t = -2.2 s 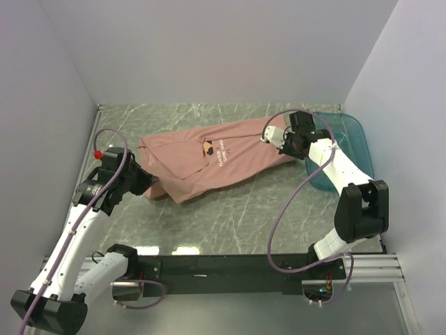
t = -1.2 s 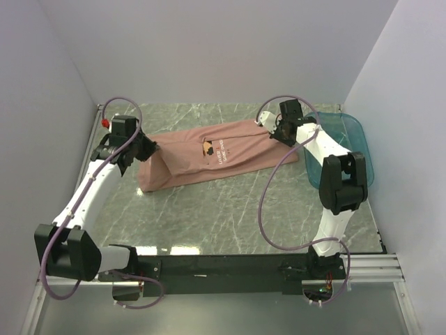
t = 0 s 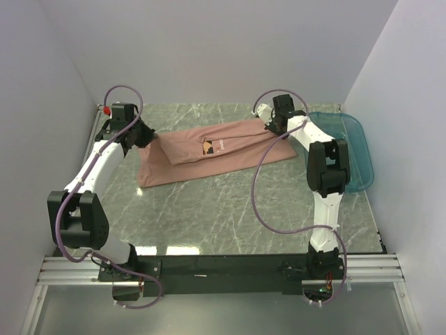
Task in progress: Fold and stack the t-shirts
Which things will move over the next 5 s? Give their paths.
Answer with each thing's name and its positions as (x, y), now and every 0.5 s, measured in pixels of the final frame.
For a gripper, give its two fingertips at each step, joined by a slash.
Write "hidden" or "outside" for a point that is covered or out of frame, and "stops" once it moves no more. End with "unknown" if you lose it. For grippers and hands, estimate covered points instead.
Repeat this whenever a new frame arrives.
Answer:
robot's left gripper: (156, 135)/(156, 135) (157, 134)/(157, 134) (158, 134)/(158, 134) (158, 133)/(158, 133) (160, 134)/(160, 134) (159, 135)/(159, 135) (160, 134)/(163, 130) (126, 134)/(139, 119) (120, 160)/(138, 147) (118, 162)/(138, 151) (108, 165)/(128, 151)
robot's right gripper: (284, 134)/(284, 134) (284, 133)/(284, 133) (283, 132)/(284, 132) (281, 135)/(287, 127) (272, 133)/(279, 125) (266, 143)/(273, 134) (256, 150)/(263, 141) (242, 165)/(245, 153) (217, 164)/(216, 150) (191, 158)/(190, 146) (183, 164)/(182, 152)

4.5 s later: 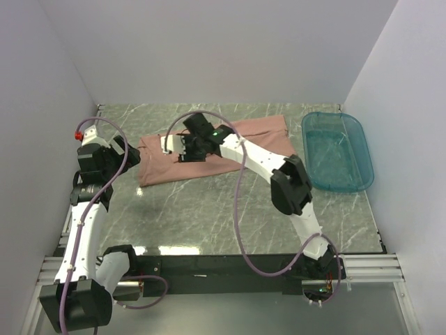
robot's left gripper: (118, 162)/(138, 151) (108, 165)/(128, 152) (106, 165)/(126, 151) (106, 165)/(126, 151) (106, 165)/(126, 151) (106, 165)/(126, 151) (107, 165)/(127, 151) (108, 165)/(127, 151) (114, 164)/(133, 151) (122, 165)/(140, 154) (141, 183)/(153, 168)
robot's right gripper: (192, 158)/(191, 146) (183, 164)/(182, 152) (181, 162)/(180, 151) (177, 154)/(176, 148) (179, 151)/(179, 151) (184, 139)/(184, 139) (187, 135)/(187, 135) (194, 134)/(196, 130) (208, 134)/(215, 124) (250, 189)/(251, 173) (260, 185)/(263, 169)

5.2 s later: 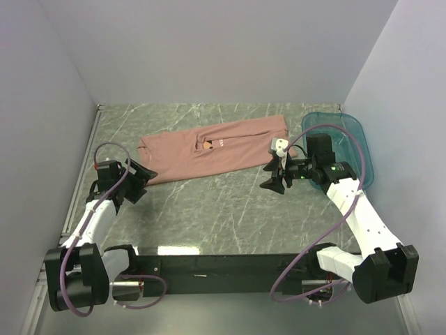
pink printed t-shirt: (215, 150) (215, 150) (215, 150) (215, 150) (213, 149) (205, 149) (198, 150) stops
robot's left gripper: (146, 190)/(156, 173) (154, 193)/(163, 176) (158, 193)/(167, 175) (162, 187)/(167, 173) (160, 181)/(161, 177) (144, 174)/(144, 174) (126, 167)/(134, 156) (111, 158)/(126, 142) (123, 163)/(142, 153) stops
robot's right gripper: (260, 185)/(263, 170) (260, 185)/(263, 169) (260, 185)/(263, 169) (260, 185)/(263, 170) (260, 185)/(263, 170) (260, 186)/(263, 170) (256, 189)/(258, 174) (251, 196)/(253, 180) (248, 193)/(250, 177) (245, 188)/(247, 171) (244, 186)/(245, 169)

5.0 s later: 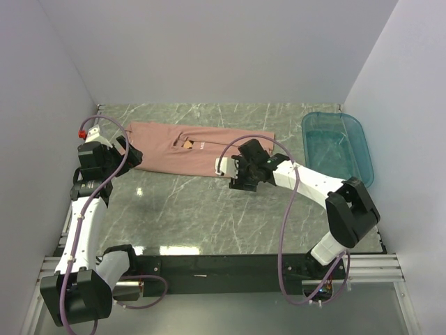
robot's right gripper: (244, 186)/(245, 169) (243, 181)/(245, 165) (244, 178)/(246, 162) (243, 176)/(245, 160) (243, 176)/(245, 160) (242, 175)/(244, 160) (241, 174)/(243, 158) (241, 173)/(242, 157) (239, 172)/(240, 156) (238, 177)/(239, 163) (241, 179)/(242, 168)

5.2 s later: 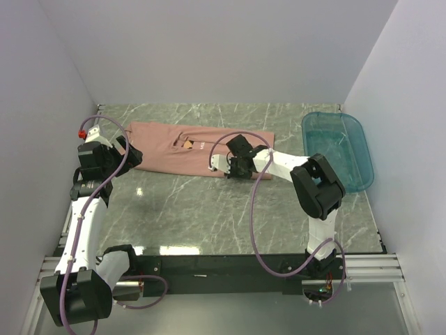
pink printed t-shirt: (198, 150) (204, 160) (210, 171) (216, 180) (216, 180) (216, 180) (216, 180) (216, 180) (216, 180) (232, 171) (236, 170)
robot's left gripper: (121, 163)/(141, 153) (121, 163)/(141, 153) (121, 163)/(141, 152) (121, 163)/(141, 152) (121, 163)/(141, 152) (122, 163)/(141, 152) (122, 163)/(141, 152) (122, 163)/(141, 152) (122, 163)/(142, 152) (126, 163)/(145, 153) (153, 179)/(164, 166)
robot's right gripper: (242, 176)/(242, 174) (247, 184)/(247, 184) (246, 210)/(246, 210) (250, 226)/(249, 216) (240, 169)/(245, 159) (238, 154)/(246, 151) (237, 161)/(243, 160) (236, 163)/(240, 162) (239, 162)/(239, 162) (257, 154)/(257, 154) (262, 147)/(270, 145)

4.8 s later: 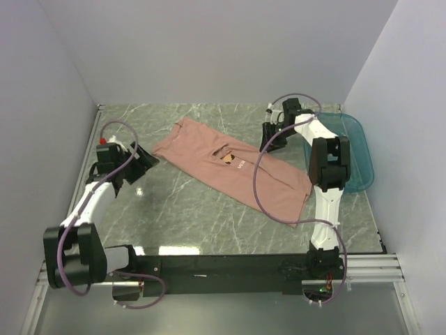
pink printed t-shirt: (236, 170) (236, 170) (236, 170) (236, 170) (236, 170) (230, 167) (215, 164) (210, 163) stops
robot's left gripper: (145, 172)/(158, 160) (155, 174)/(163, 163) (156, 162)/(162, 154) (156, 160)/(161, 153) (156, 158)/(161, 153) (155, 151)/(155, 151) (139, 133)/(142, 130) (117, 129)/(131, 117) (173, 159)/(191, 162) (217, 200)/(234, 214) (233, 212)/(248, 228)
robot's right gripper: (260, 151)/(267, 151) (252, 159)/(259, 153) (251, 171)/(257, 163) (251, 172)/(256, 164) (251, 172)/(256, 164) (251, 172)/(256, 164) (248, 175)/(252, 166) (247, 190)/(250, 179) (270, 185)/(275, 167) (277, 181)/(285, 161) (284, 176)/(295, 158)

